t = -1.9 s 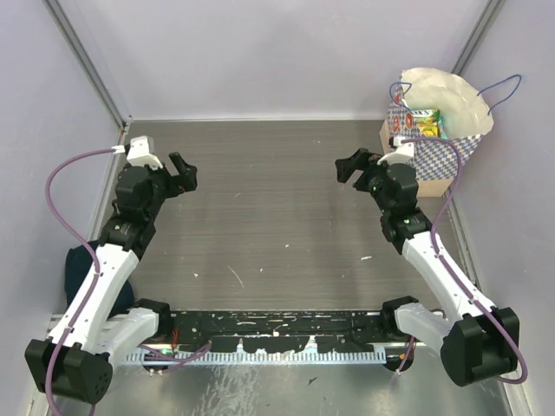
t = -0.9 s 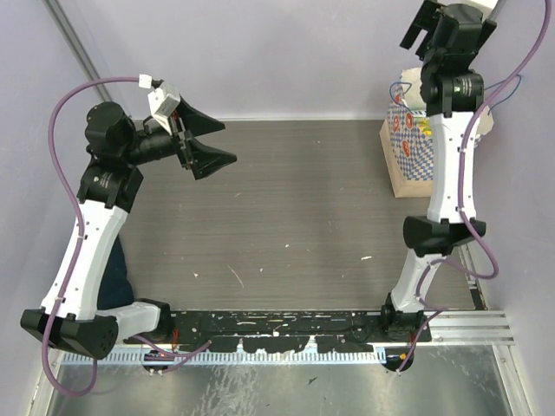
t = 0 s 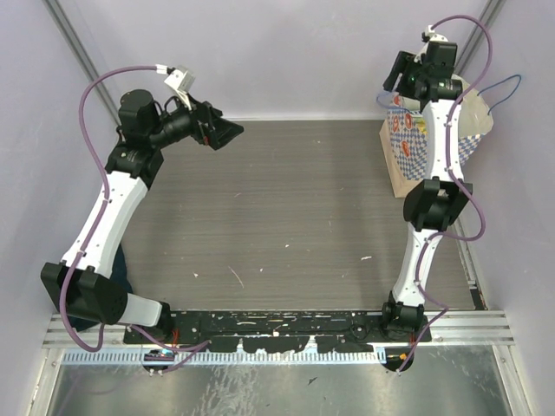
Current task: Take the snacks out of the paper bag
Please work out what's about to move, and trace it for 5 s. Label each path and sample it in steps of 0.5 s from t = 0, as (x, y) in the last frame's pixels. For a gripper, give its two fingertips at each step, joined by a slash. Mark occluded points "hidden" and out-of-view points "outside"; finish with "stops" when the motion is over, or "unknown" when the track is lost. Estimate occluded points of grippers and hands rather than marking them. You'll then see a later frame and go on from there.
checkered paper bag: (432, 130) (429, 131) (363, 149) (308, 201) (305, 204) (304, 203) (305, 202) (305, 200) (312, 183) (321, 150) (320, 143)
green snack packet: (426, 124) (422, 121) (353, 141) hidden (260, 228) (263, 231) (261, 231) (259, 228) (272, 216) (281, 176) (283, 169)
green snack packet: hidden hidden (350, 135) hidden hidden hidden hidden hidden (277, 206) (284, 164) hidden
teal snack packet: hidden (437, 124) (380, 138) hidden hidden hidden hidden hidden hidden (284, 153) hidden
robot's left gripper: (222, 113)/(242, 127) (219, 122)/(241, 132) (176, 124)/(207, 124) (160, 141)/(191, 135) (216, 194)/(244, 198) (228, 210)/(253, 223) (223, 198)/(250, 210) (234, 185)/(259, 187) (259, 168)/(279, 164) (271, 128)/(290, 122) (227, 163)/(250, 156)
robot's right gripper: (382, 85)/(404, 91) (372, 105)/(373, 105) (307, 145)/(308, 145) (258, 240)/(270, 227) (252, 276)/(269, 247) (261, 289)/(284, 258) (299, 245)/(325, 226) (313, 221)/(317, 218) (328, 195)/(329, 194) (325, 155)/(326, 154) (299, 193)/(330, 182)

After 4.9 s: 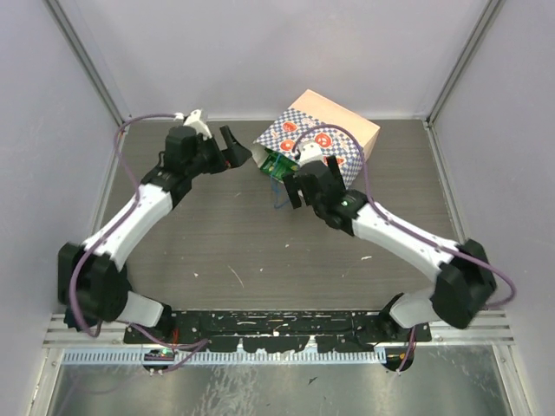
green snack packet: (283, 169) (283, 169) (283, 169) (283, 169) (283, 169) (273, 176) (248, 184) (201, 184) (168, 168) (159, 163) (159, 164)
robot's left gripper: (228, 160)/(252, 153) (245, 191)/(265, 186) (248, 169)/(262, 163) (254, 167)/(267, 162) (262, 163)/(266, 162) (260, 170)/(260, 170) (218, 181)/(219, 180) (165, 191)/(165, 191) (142, 168)/(143, 167) (134, 180)/(138, 173) (129, 190)/(144, 168)
robot's right gripper: (300, 189)/(330, 178) (306, 195)/(333, 189) (286, 200)/(308, 195) (257, 180)/(278, 173) (262, 188)/(267, 186) (267, 180)/(267, 179) (278, 166)/(278, 166) (267, 173)/(288, 169) (266, 181)/(289, 175) (262, 185)/(284, 178) (261, 187)/(284, 179)

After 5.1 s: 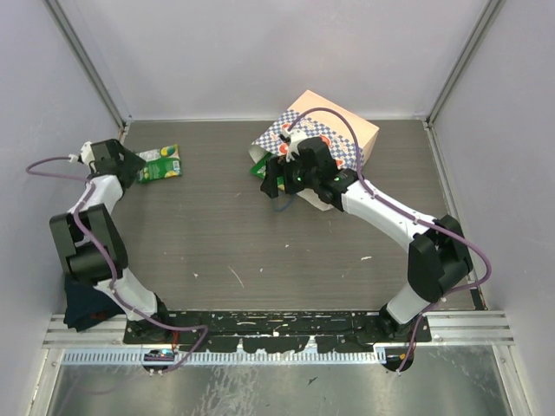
green snack packet: (273, 171) (273, 171) (273, 171) (273, 171) (274, 171) (275, 172) (275, 173) (273, 175) (269, 181) (256, 188) (240, 195)
robot's left gripper: (123, 189)/(139, 165) (164, 182)/(186, 163) (208, 187)/(228, 175) (238, 189)/(257, 180) (248, 178)/(266, 169) (254, 174)/(265, 167) (255, 172)/(260, 170) (255, 175)/(256, 175) (248, 182)/(249, 182) (233, 190)/(234, 190) (213, 198)/(214, 198)
robot's right gripper: (262, 188)/(285, 180) (269, 189)/(294, 181) (278, 187)/(305, 179) stops

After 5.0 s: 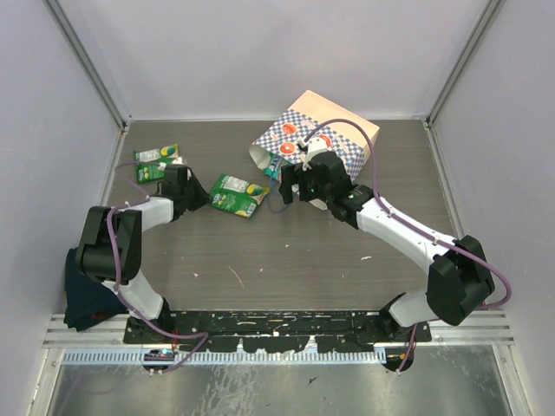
green snack packet: (238, 196) (217, 194) (215, 175) (212, 161) (207, 152) (202, 152) (203, 159) stops
robot's left gripper: (210, 199)/(210, 198) (190, 199)/(190, 199) (188, 179)/(189, 179) (187, 161)/(188, 161) (180, 152)/(180, 152) (181, 161)/(181, 160) (177, 174)/(187, 161) (163, 170)/(180, 150) (205, 176)/(224, 162) (241, 178)/(257, 169) (257, 169)/(270, 162)

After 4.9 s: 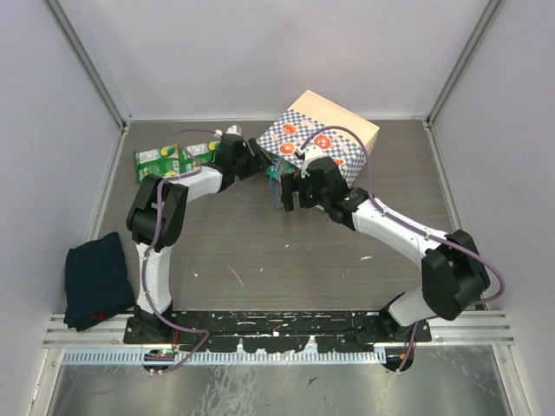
robot's left gripper: (256, 170)/(270, 163) (259, 169)/(270, 164) (262, 166)/(267, 164) (264, 165)/(265, 165) (257, 171)/(266, 167) (261, 172)/(269, 167) (267, 175)/(272, 170) stops

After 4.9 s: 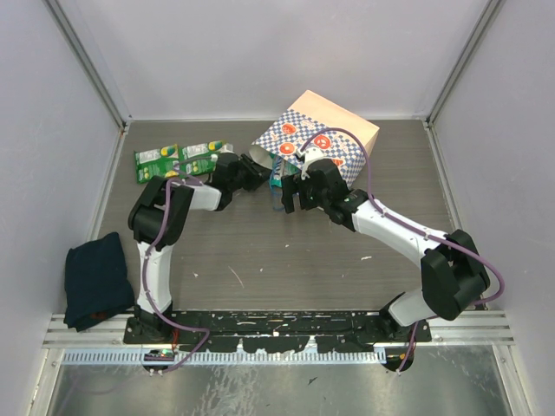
teal snack packet: (286, 172) (286, 172) (286, 172) (286, 172) (286, 172) (286, 172) (286, 172) (286, 172) (284, 172) (276, 178) (258, 187)
robot's left gripper: (268, 176)/(272, 171) (263, 179)/(268, 174) (265, 184)/(269, 179) (268, 182)/(272, 178) (270, 180)/(271, 178) (266, 185)/(273, 178) (270, 183)/(272, 181) (271, 182)/(271, 182) (264, 176)/(264, 176) (254, 179)/(255, 179) (233, 184)/(234, 183)

